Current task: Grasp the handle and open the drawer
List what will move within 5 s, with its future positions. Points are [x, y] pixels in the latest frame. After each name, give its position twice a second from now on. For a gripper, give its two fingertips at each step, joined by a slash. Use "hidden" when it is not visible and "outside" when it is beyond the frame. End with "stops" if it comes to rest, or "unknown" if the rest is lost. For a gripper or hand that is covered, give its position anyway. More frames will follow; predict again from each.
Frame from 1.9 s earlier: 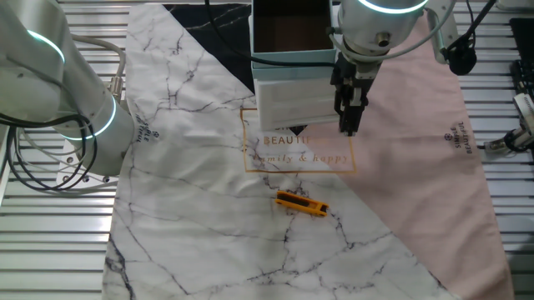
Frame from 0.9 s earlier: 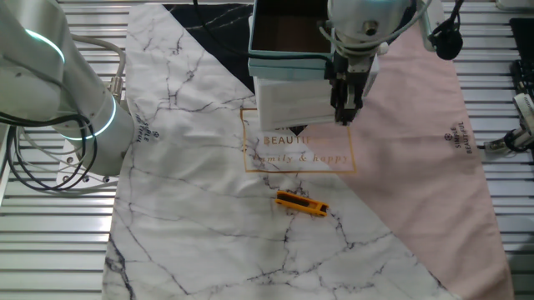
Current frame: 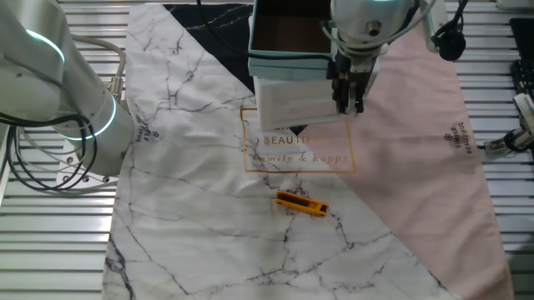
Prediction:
gripper: [341, 111]/[341, 111] [338, 111]/[338, 111] [348, 110]/[348, 110] [390, 80]/[390, 80] [426, 46]/[426, 46] [430, 49]/[430, 49] [425, 52]/[425, 52] [421, 59]/[421, 59] [417, 59]/[417, 59] [412, 60]/[412, 60] [406, 65]/[406, 65]

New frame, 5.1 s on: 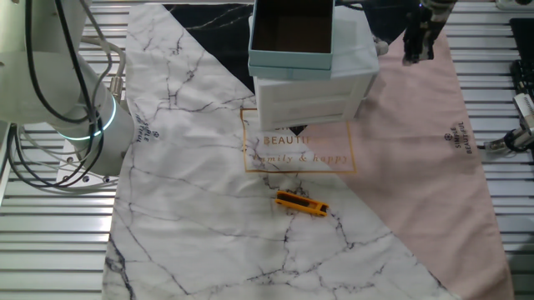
gripper: [405, 66]/[405, 66] [401, 67]/[401, 67] [398, 71]/[398, 71] [399, 69]/[399, 69] [399, 69]/[399, 69] [398, 70]/[398, 70] [398, 69]/[398, 69] [396, 71]/[396, 71] [394, 72]/[394, 72] stops

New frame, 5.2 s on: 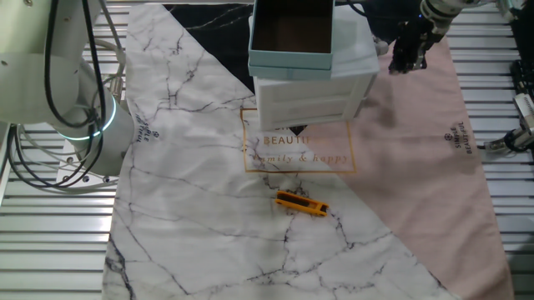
gripper: [391, 72]/[391, 75] [389, 72]/[390, 79] [387, 69]/[389, 82] [384, 71]/[386, 84] [381, 71]/[384, 84] [380, 70]/[382, 83] [377, 70]/[379, 83] [375, 68]/[378, 81] [374, 68]/[377, 82] [372, 70]/[376, 82] [372, 73]/[374, 80]

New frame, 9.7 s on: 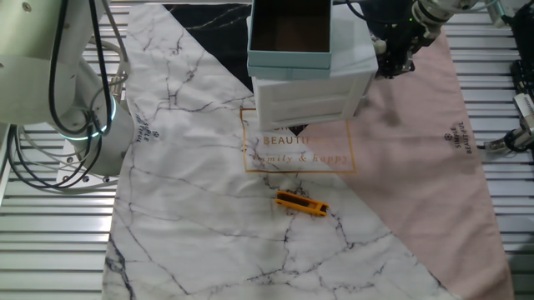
white drawer with knob: [317, 82] [319, 81] [321, 81] [322, 81] [324, 80] [326, 79] [327, 79] [328, 79] [330, 79] stops
gripper: [374, 73]/[376, 79] [376, 73]/[377, 79] [378, 73]/[380, 79] [380, 72]/[381, 79] [382, 72]/[383, 78] [383, 71]/[385, 77] [384, 71]/[386, 77] [386, 71]/[387, 77] [388, 71]/[389, 77] stops

